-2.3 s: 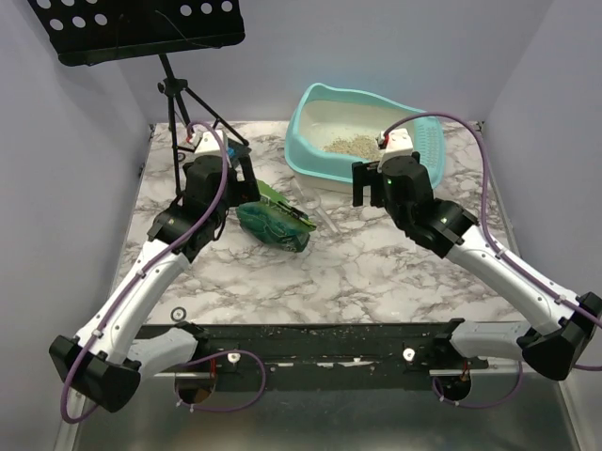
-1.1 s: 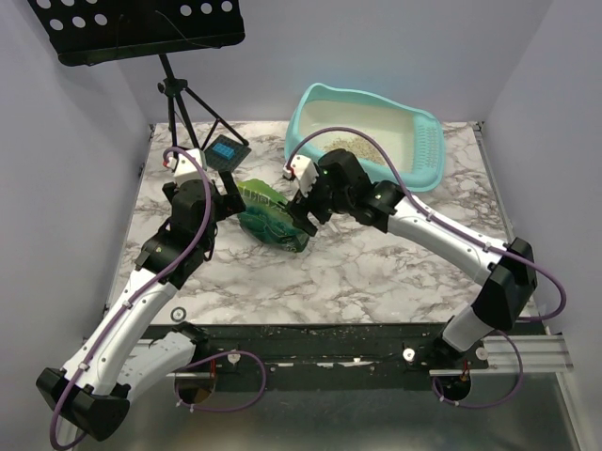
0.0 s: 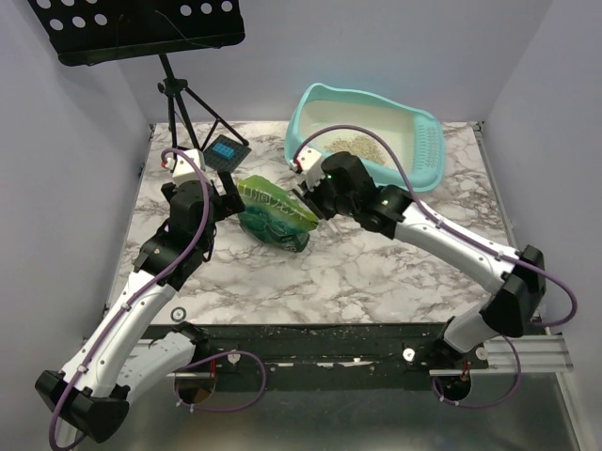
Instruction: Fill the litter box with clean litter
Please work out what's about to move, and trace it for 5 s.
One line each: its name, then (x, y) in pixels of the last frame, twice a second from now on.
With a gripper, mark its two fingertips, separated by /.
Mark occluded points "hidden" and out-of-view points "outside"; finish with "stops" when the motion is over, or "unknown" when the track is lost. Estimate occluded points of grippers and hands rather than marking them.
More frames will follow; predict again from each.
black bag clip: (309, 204) (370, 220) (414, 240) (425, 252) stops
robot's left gripper: (200, 195)/(234, 187) (202, 194)/(236, 187) (208, 194)/(242, 187) (213, 195)/(246, 189) (219, 194)/(251, 189) (215, 162)/(248, 158) (244, 181)/(267, 178) (259, 185)/(274, 183) (261, 182)/(262, 182) stops
robot's right gripper: (313, 198)/(313, 198) (392, 208)/(392, 208) (423, 239)/(423, 239) (426, 246)/(433, 250) (416, 212)/(436, 222) (379, 199)/(401, 201) (375, 214)/(397, 215) (365, 220)/(385, 219) (332, 203)/(346, 195) (307, 203)/(317, 190) (288, 203)/(295, 191)

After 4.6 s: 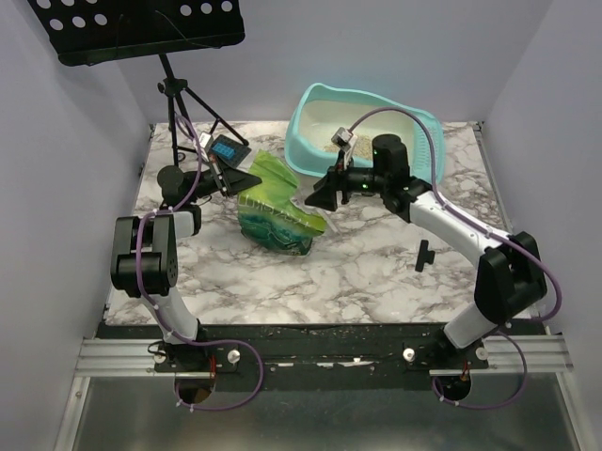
green litter bag: (277, 208) (278, 208) (277, 208) (283, 210) (291, 221) (298, 237) (301, 248) (304, 259) stops
robot's left gripper: (259, 177)/(259, 177) (260, 178)/(260, 178) (261, 179)/(261, 179) (247, 158)/(259, 160) (237, 177)/(254, 182) (251, 209)/(268, 219) (260, 210)/(276, 224) (281, 223)/(291, 242) (296, 241)/(298, 249) (298, 250)/(298, 250) (285, 247)/(285, 247)
robot's right gripper: (305, 201)/(314, 188) (287, 205)/(293, 193) (281, 211)/(281, 211) (285, 212)/(285, 212) (293, 228)/(293, 228) (301, 245)/(301, 245) (304, 253)/(304, 253) (310, 263)/(310, 263) (312, 265)/(312, 265) (312, 265)/(312, 265) (323, 243)/(326, 219)

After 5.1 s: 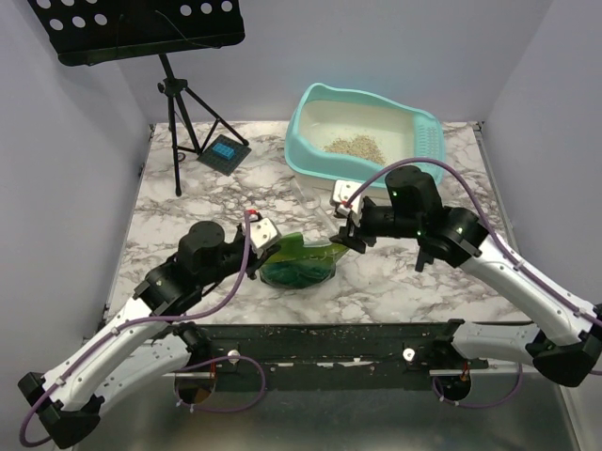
green litter bag: (299, 261) (300, 261) (300, 260) (300, 260) (300, 258) (292, 250) (285, 241) (285, 247) stops
robot's left gripper: (281, 245)/(281, 245) (280, 242)/(280, 242) (286, 239)/(286, 239) (286, 239)/(286, 239) (289, 236)/(289, 236) (279, 217)/(279, 217) (267, 214)/(267, 214) (267, 224)/(267, 224) stops
robot's right gripper: (330, 239)/(334, 217) (320, 237)/(324, 215) (315, 235)/(318, 214) (313, 238)/(316, 218) (312, 246)/(314, 227) (307, 217)/(307, 217) (293, 213)/(293, 213) (293, 221)/(296, 217) (320, 202)/(320, 202) (310, 223)/(310, 223) (299, 233)/(299, 233)

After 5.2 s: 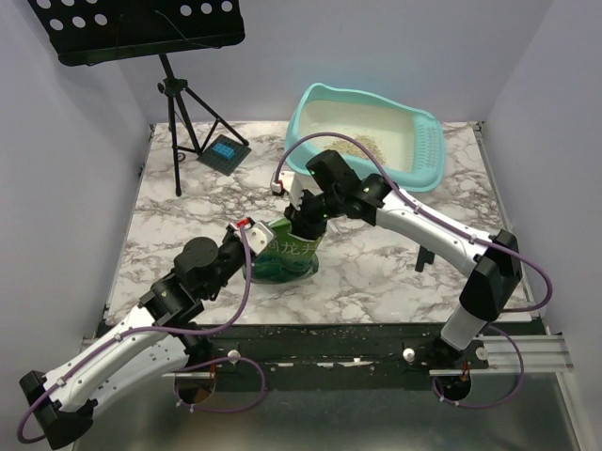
clear plastic scoop: (311, 202) (311, 202) (311, 202) (311, 202) (311, 202) (311, 202) (311, 201) (323, 194) (324, 195) (321, 198) (321, 207)
robot's left gripper: (267, 224)/(267, 224) (266, 226)/(266, 226) (265, 225)/(265, 225) (261, 222)/(265, 226) (244, 213)/(258, 223) (219, 205)/(236, 211) (212, 203)/(230, 209) (204, 199)/(223, 205) (211, 166)/(233, 175) (254, 158)/(273, 171) (275, 183)/(289, 196)
robot's right gripper: (293, 237)/(295, 229) (288, 245)/(293, 221) (326, 192)/(350, 169) (338, 216)/(361, 207) (321, 220)/(341, 210) (323, 227)/(336, 219) (328, 226)/(328, 226) (338, 219)/(342, 216) (363, 214)/(368, 209) (355, 217)/(359, 209) (363, 223)/(367, 215)

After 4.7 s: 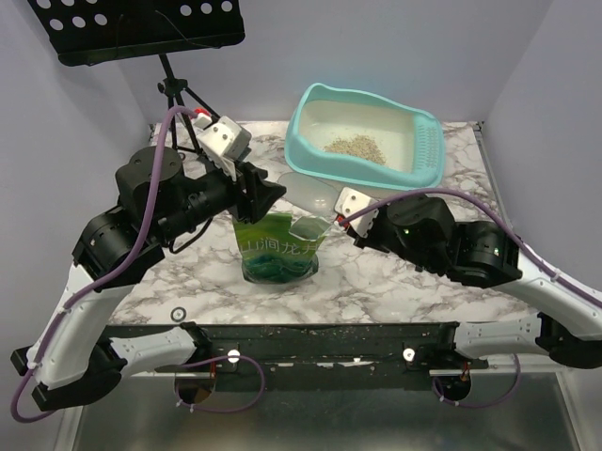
clear plastic scoop: (321, 198) (321, 212) (319, 212) (313, 204) (302, 184) (302, 182) (302, 188) (302, 187) stops
robot's left gripper: (268, 173)/(285, 186) (280, 186)/(294, 199) (291, 191)/(298, 198) (287, 194)/(287, 194) (270, 170)/(270, 170) (271, 173)/(271, 173) (271, 180)/(271, 180) stops
robot's right gripper: (359, 219)/(362, 211) (362, 227)/(366, 218) (361, 226)/(365, 218) (354, 238)/(371, 206) (344, 163)/(374, 141) (360, 167)/(380, 148) (351, 187)/(359, 165) (347, 190)/(352, 171) (343, 191)/(345, 175) (339, 189)/(340, 176) (338, 187)/(339, 176)

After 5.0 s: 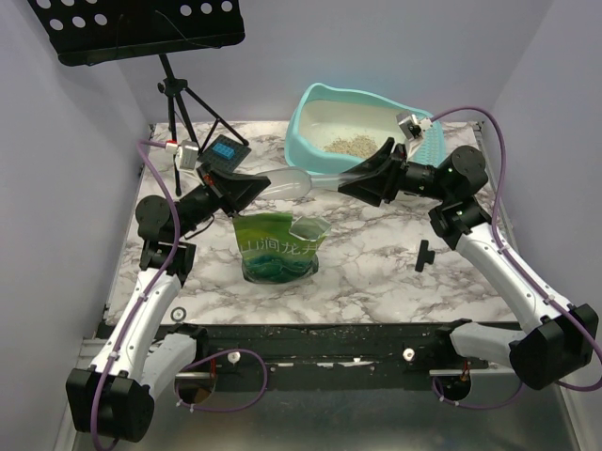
clear plastic scoop: (300, 183) (299, 185) (305, 179) (318, 191) (331, 202) (337, 211) (326, 218) (321, 223) (313, 231) (304, 239) (298, 238)
robot's left gripper: (268, 177)/(268, 177) (268, 178)/(268, 178) (262, 177)/(269, 183) (264, 185)/(277, 198) (265, 203)/(279, 220) (273, 219)/(277, 224) (273, 225)/(273, 225) (278, 226)/(278, 226) (283, 231)/(283, 231) (280, 231)/(280, 231) (262, 227)/(262, 227)
robot's right gripper: (338, 187)/(339, 176) (339, 185)/(339, 179) (346, 184)/(347, 178) (373, 196)/(376, 190) (375, 213)/(379, 208) (373, 213)/(377, 209) (357, 214)/(360, 210) (344, 212)/(348, 208) (323, 228)/(327, 226) (306, 241)/(309, 241) (283, 237)/(286, 238)

